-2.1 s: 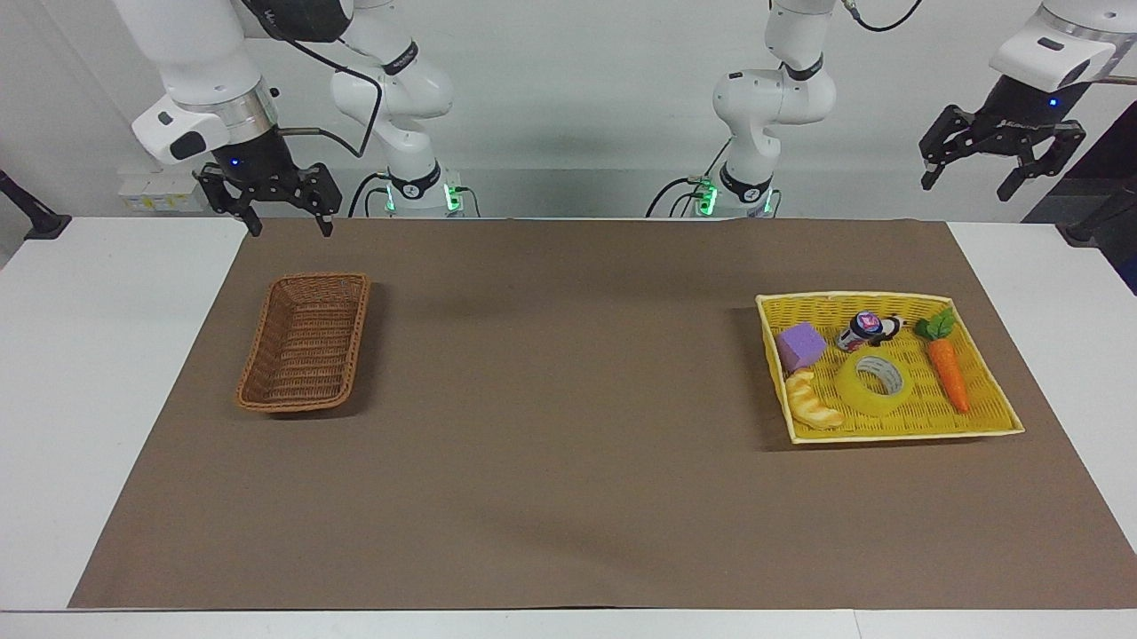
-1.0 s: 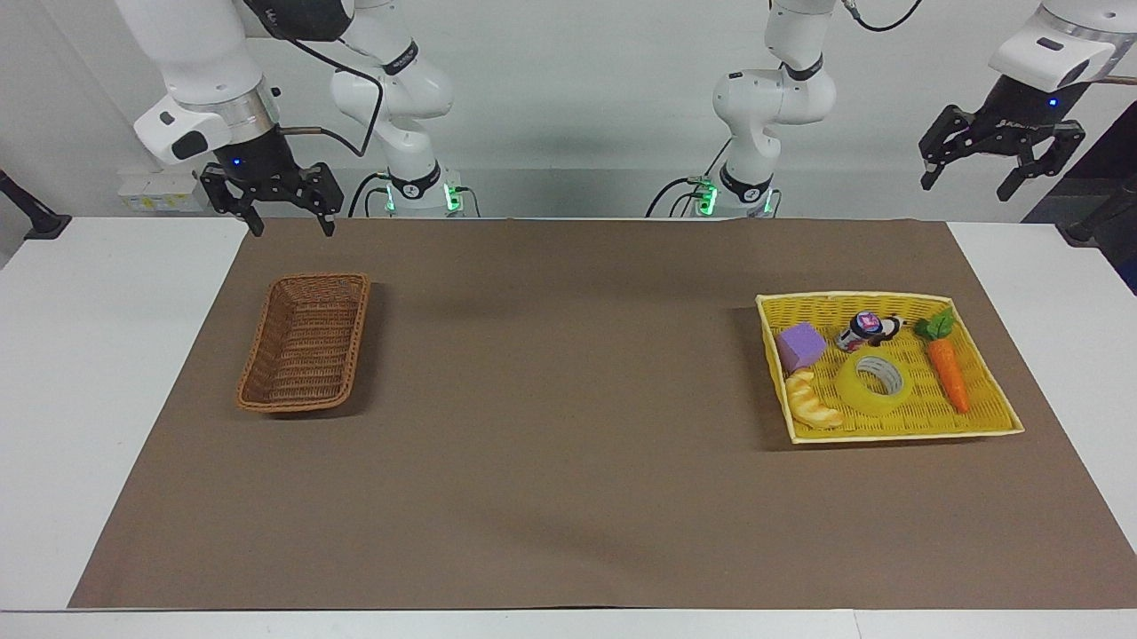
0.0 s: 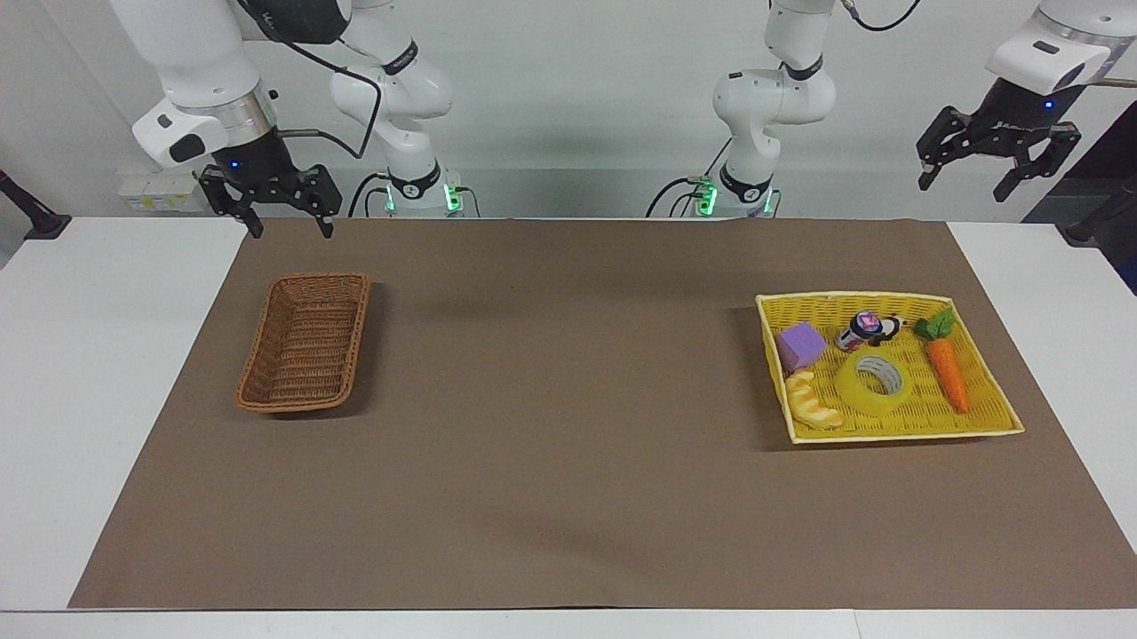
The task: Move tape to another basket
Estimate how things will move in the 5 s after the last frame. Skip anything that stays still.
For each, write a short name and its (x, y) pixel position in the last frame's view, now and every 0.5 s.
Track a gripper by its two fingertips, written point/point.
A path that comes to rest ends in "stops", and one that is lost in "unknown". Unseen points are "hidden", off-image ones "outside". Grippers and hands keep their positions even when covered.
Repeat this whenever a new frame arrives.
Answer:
yellow tape roll: (874, 382) (874, 382) (874, 382) (874, 382) (874, 382) (874, 382) (874, 382) (872, 375) (848, 368) (766, 351) (659, 331)
robot's left gripper: (928, 186)/(998, 196) (924, 210)/(995, 220) (908, 288)/(972, 295) (894, 337)/(951, 342) (886, 375)/(938, 380) (886, 380)/(927, 385) (890, 381)/(903, 382) (893, 382)/(904, 384) (865, 369)/(878, 371) (733, 353)/(745, 355) (651, 333)/(661, 335)
robot's right gripper: (260, 232)/(326, 232) (268, 233)/(332, 231) (279, 232)/(342, 229) (287, 234)/(344, 225) (341, 256)/(394, 241) (409, 282)/(457, 262) (439, 290)/(484, 270) (472, 296)/(516, 274) (474, 296)/(518, 275) (476, 296)/(519, 274) (489, 305)/(531, 288)

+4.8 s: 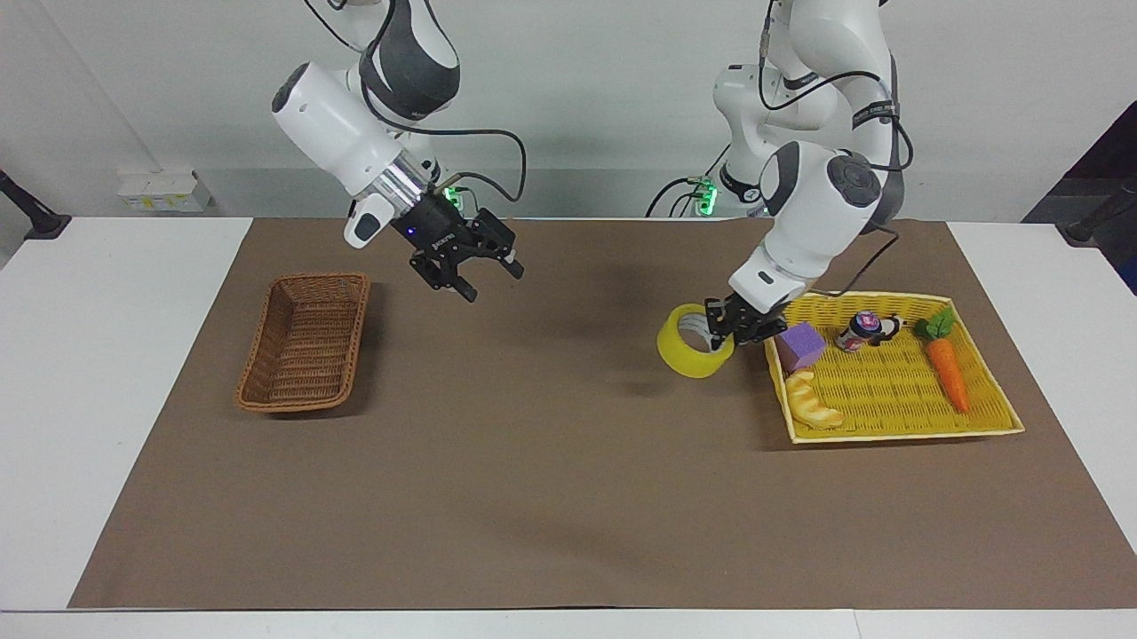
yellow tape roll: (695, 341) (604, 315) (584, 309) (576, 308) (575, 311) (574, 312) (558, 315) (511, 318) (462, 303) (393, 273) (361, 271)
robot's left gripper: (675, 338)/(686, 340) (622, 323)/(632, 325) (598, 314)/(609, 316) (593, 317)/(603, 320) (592, 320)/(607, 324) (608, 313)/(655, 325) (727, 309)/(781, 317) (869, 300)/(932, 307) (946, 245)/(1016, 251) (947, 227)/(1016, 234) (939, 223)/(1006, 230)
robot's right gripper: (479, 300)/(521, 281) (518, 307)/(560, 289) (536, 319)/(578, 303) (555, 319)/(576, 312) (565, 320)/(567, 320) (565, 322)/(565, 322) (534, 330)/(534, 330) (489, 327)/(489, 327) (426, 301)/(426, 301) (361, 275)/(361, 275) (331, 277)/(331, 277)

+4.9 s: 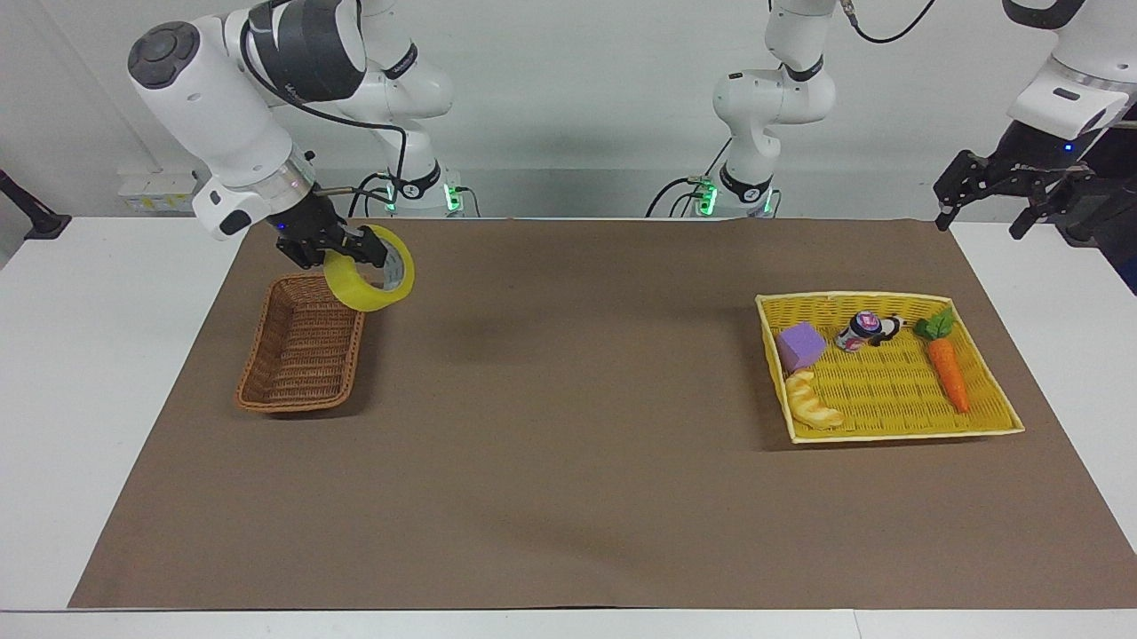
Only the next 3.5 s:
yellow tape roll: (370, 268) (333, 280) (310, 315) (301, 328) (295, 335) stops
robot's right gripper: (343, 274)/(343, 274) (304, 299)/(304, 299) (295, 321)/(295, 321) (284, 327)/(315, 331) (243, 320)/(295, 327) (248, 324)/(305, 332) (264, 294)/(327, 300) (248, 221)/(316, 223)

